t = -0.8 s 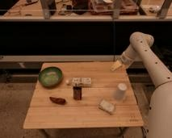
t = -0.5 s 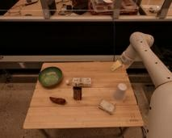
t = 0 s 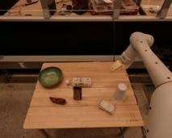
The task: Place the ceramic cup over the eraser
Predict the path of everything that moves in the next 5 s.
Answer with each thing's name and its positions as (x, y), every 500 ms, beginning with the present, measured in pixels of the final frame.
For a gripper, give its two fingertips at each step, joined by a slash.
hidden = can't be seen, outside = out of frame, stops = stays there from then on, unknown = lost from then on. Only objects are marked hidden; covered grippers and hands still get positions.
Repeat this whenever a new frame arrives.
robot's right gripper: (124, 68)/(112, 72) (124, 68)/(112, 72) (124, 68)/(112, 72) (124, 68)/(112, 72) (124, 68)/(112, 72) (126, 70)/(114, 76) (127, 77)/(115, 83) (130, 80)/(117, 87) (129, 82)/(116, 90) (126, 83)/(115, 89) (122, 86)/(118, 88)

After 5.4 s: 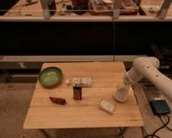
white ceramic cup: (122, 93) (123, 88) (113, 87) (103, 84) (93, 81) (84, 77) (74, 72) (75, 76) (77, 80) (78, 84) (78, 87)
robot's right gripper: (123, 85)/(120, 87) (123, 82)/(120, 83) (112, 80)/(109, 82) (98, 76)/(96, 79) (91, 72)/(88, 75) (89, 71)/(87, 74) (71, 62)/(69, 64) (70, 66)/(68, 68) (72, 71)/(70, 74) (73, 74)/(70, 77) (74, 76)/(69, 82)

